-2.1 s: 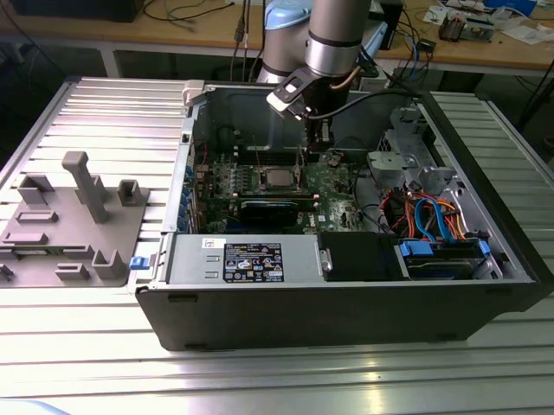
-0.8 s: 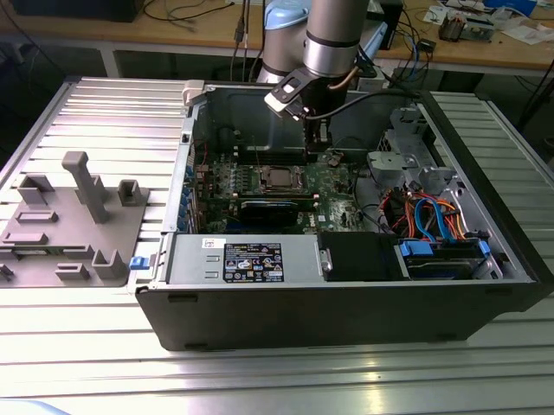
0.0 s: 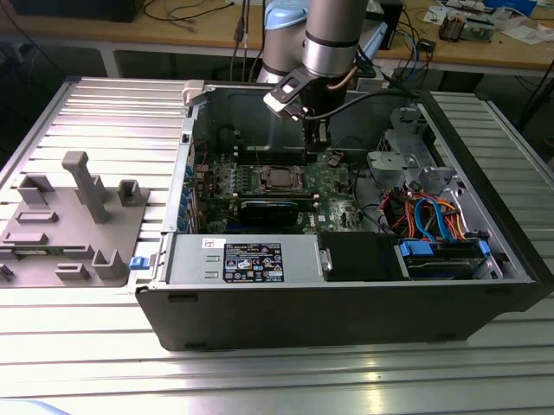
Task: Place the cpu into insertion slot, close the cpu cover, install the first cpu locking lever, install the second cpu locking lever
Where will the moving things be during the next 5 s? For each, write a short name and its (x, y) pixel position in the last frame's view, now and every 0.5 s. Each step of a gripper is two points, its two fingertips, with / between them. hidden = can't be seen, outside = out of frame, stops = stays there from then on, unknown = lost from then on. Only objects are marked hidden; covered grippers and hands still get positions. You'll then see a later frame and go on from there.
gripper: (310, 161)/(309, 161) (308, 162)/(308, 162) (306, 163)/(306, 163) (306, 163)/(306, 163) (302, 163)/(302, 163) (292, 165)/(292, 165) (287, 167)/(287, 167) (280, 170)/(280, 170) (275, 172)/(275, 172) (272, 175)/(272, 175) (270, 179)/(270, 179)

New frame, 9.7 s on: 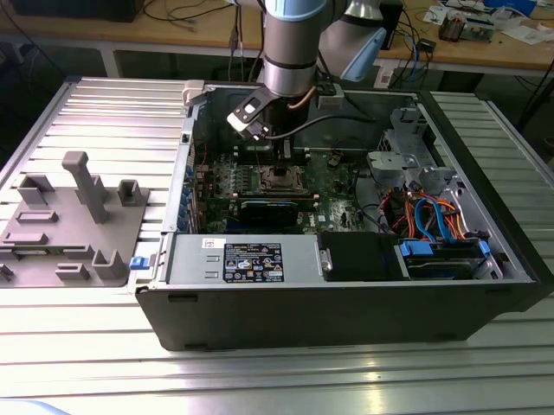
gripper: (280, 175)/(279, 175) (280, 172)/(280, 172) (280, 170)/(280, 170) (280, 169)/(280, 169) (280, 169)/(280, 168) (280, 169)/(280, 168) (280, 169)/(280, 168) (280, 167)/(280, 167) stops

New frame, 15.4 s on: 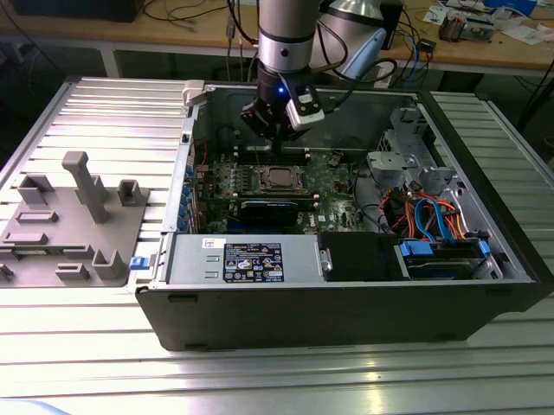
gripper: (276, 154)/(276, 154) (272, 154)/(272, 154) (266, 154)/(266, 154) (264, 154)/(263, 154) (264, 154)/(263, 154) (263, 154)/(263, 154) (261, 154)/(261, 154) (261, 153)/(261, 153) (259, 155)/(258, 155) (254, 155)/(254, 155) (250, 154)/(250, 154)

